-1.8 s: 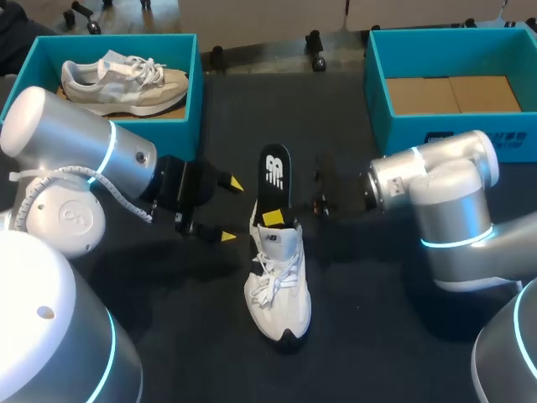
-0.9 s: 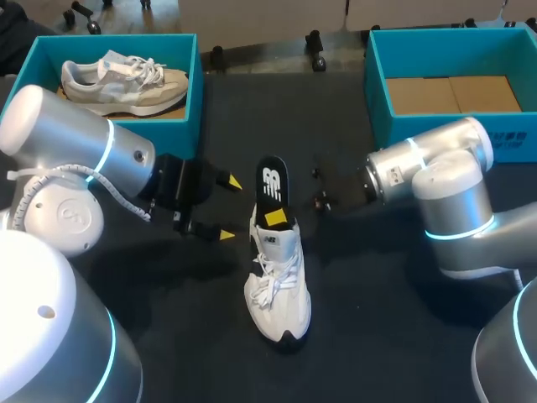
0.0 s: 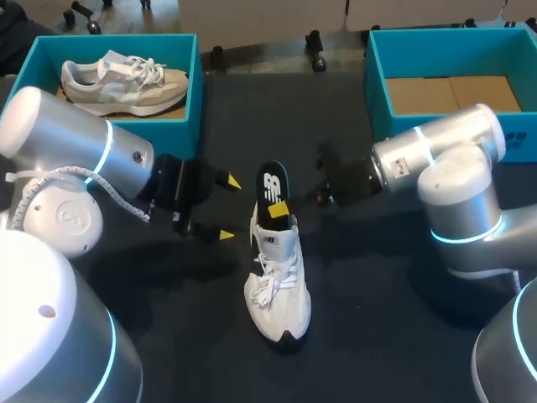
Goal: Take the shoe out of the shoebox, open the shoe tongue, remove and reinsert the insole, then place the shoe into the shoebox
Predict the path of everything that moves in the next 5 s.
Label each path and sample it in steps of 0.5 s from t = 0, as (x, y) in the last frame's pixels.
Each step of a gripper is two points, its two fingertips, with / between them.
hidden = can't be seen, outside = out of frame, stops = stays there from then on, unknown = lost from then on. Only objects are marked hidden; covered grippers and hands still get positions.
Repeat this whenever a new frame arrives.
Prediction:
black insole with white logo: (276, 243) (276, 246) (276, 254) (276, 253) (276, 253) (276, 261) (277, 261) (277, 261) (277, 268) stops
robot's right gripper: (270, 214)/(272, 212) (273, 215)/(273, 215) (272, 227)/(272, 227) (271, 218)/(273, 217) (273, 210)/(273, 210) (271, 225)/(271, 225) (271, 218)/(272, 217) (270, 210)/(271, 210) (267, 222)/(267, 222) (266, 218)/(269, 216) (264, 208)/(270, 203)

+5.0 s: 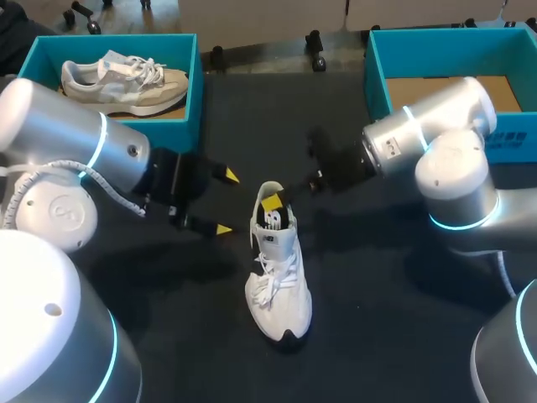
robot's left gripper: (234, 185)/(228, 228) (226, 182)/(219, 225) (219, 174)/(210, 217) (210, 166)/(199, 209) (199, 153)/(185, 195) (180, 141)/(163, 184) (173, 133)/(158, 176) stops
robot's right gripper: (264, 208)/(270, 203) (260, 199)/(269, 194) (265, 191)/(273, 188) (275, 193)/(275, 193) (280, 192)/(280, 192) (282, 191)/(282, 191) (270, 198)/(270, 198) (272, 196)/(272, 196) (271, 196)/(271, 196) (270, 210)/(270, 210) (269, 211)/(269, 211)

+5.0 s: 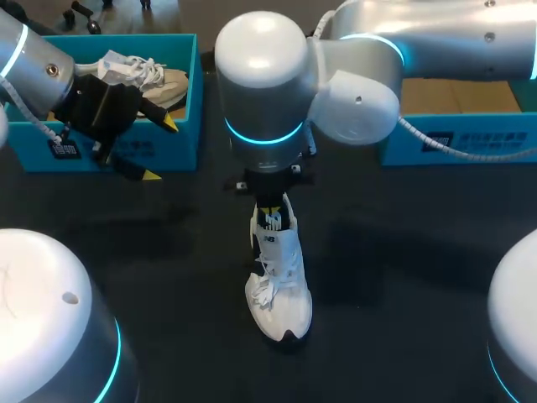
robot's right gripper: (269, 211)/(269, 211) (273, 222)/(273, 222) (273, 231)/(273, 231) (278, 231)/(278, 231) (277, 222)/(277, 222) (274, 213)/(274, 213) (274, 223)/(274, 223) (274, 228)/(274, 228) (274, 226)/(274, 226) (273, 234)/(273, 234) (261, 237)/(287, 234)

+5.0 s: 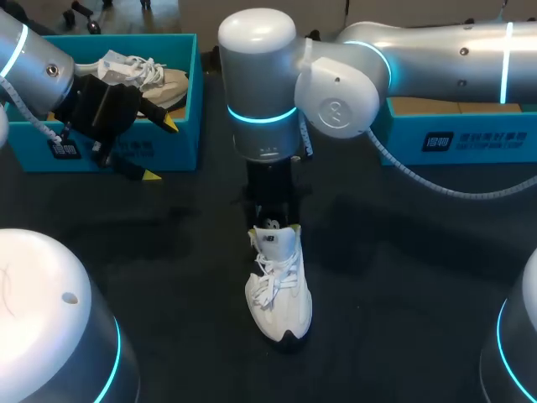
robot's right gripper: (261, 237)/(287, 234) (254, 241)/(299, 236) (256, 244)/(302, 238) (255, 243)/(302, 238) (247, 255)/(293, 253) (269, 255)/(279, 255) (272, 242)/(283, 241) (275, 236)/(284, 235) (277, 229)/(287, 228) (276, 221)/(292, 217) (260, 209)/(290, 189)

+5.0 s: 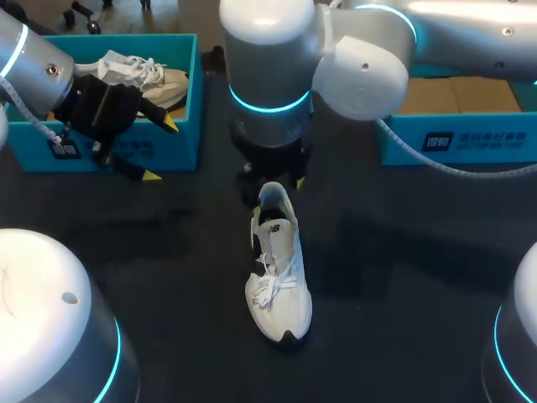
white sneaker with black toe tip: (278, 269) (278, 269) (278, 269) (278, 269) (278, 270) (279, 274) (288, 267) (300, 233) (326, 199) (329, 197) (357, 184)
black insole with white logo: (278, 271) (278, 271) (278, 271) (278, 271) (278, 273) (279, 276) (288, 269) (300, 235) (326, 201) (329, 200) (357, 186)
robot's right gripper: (260, 209)/(290, 189) (263, 213)/(291, 180) (270, 207)/(280, 167) (275, 210)/(279, 171) (276, 213)/(276, 184) (277, 208)/(277, 197) (278, 202)/(278, 197) (287, 169)/(287, 164) (311, 129)/(311, 123) (313, 127)/(313, 121) (332, 119)/(331, 114)

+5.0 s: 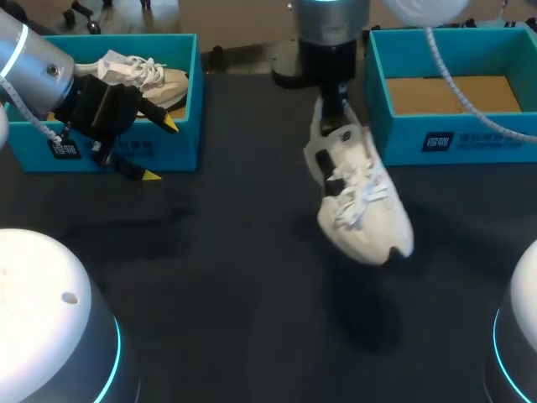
white sneaker with black toe tip: (357, 184) (411, 159) (455, 141) (481, 130) (496, 122) (512, 110) (526, 96) (524, 92) (508, 87) (492, 72) (487, 66)
robot's right gripper: (332, 119)/(331, 114) (383, 98)/(382, 93) (433, 82)/(432, 77) (447, 81)/(446, 76) (458, 75)/(458, 71) (497, 60)/(497, 56) (535, 51)/(535, 47) outside outside outside outside

